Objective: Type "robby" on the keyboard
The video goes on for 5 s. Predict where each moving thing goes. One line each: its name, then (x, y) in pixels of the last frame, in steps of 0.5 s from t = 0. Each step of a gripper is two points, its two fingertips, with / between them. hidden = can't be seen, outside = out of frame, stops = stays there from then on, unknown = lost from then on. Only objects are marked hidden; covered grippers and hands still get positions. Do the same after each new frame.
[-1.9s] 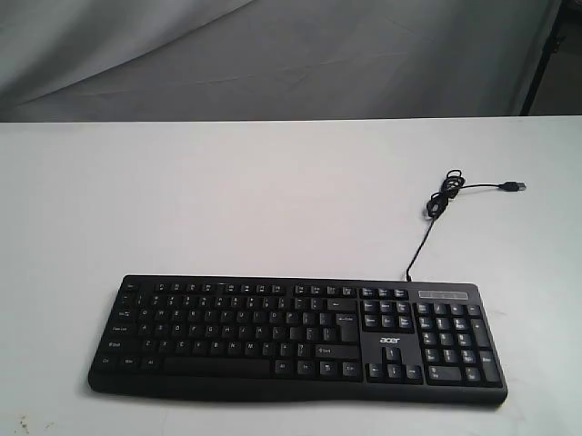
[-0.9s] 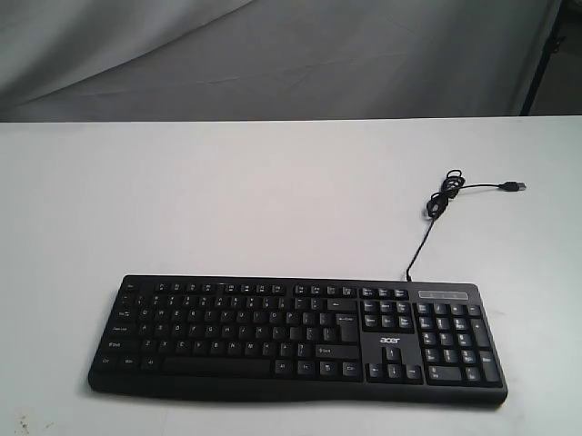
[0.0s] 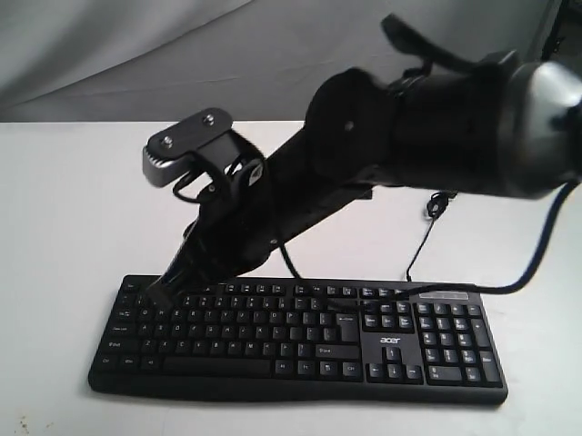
robot's right gripper: (184, 269)/(184, 269) (184, 292)/(184, 292) (187, 301)/(187, 301) (185, 315)/(185, 315) (188, 313)/(188, 313) (244, 279)/(244, 279) (257, 291)/(257, 291) (260, 293)/(260, 293) (273, 308)/(273, 308) stops

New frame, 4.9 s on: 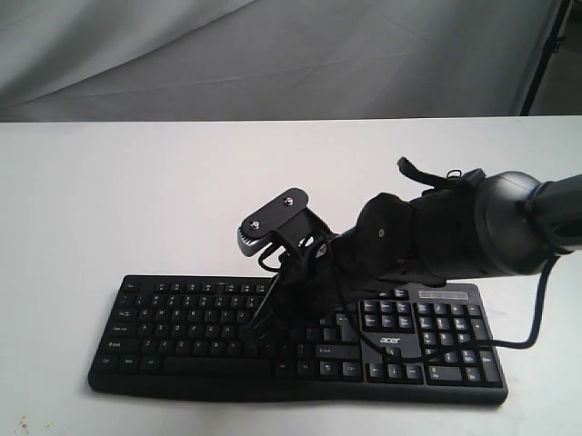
robot's right gripper: (271, 306)/(271, 306) (274, 313)/(274, 313) (263, 299)/(263, 299) (207, 342)/(207, 342) (210, 344)/(210, 344) (212, 340)/(212, 340) (214, 344)/(214, 344) (213, 341)/(213, 341) (212, 340)/(212, 340) (211, 284)/(211, 284) (220, 314)/(220, 314)

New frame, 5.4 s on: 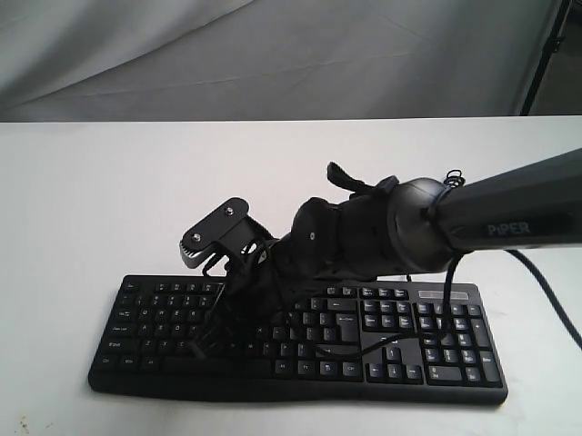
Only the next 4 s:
robot's right gripper: (222, 315)/(222, 315) (253, 248)/(253, 248) (395, 208)/(395, 208) outside outside outside outside outside outside

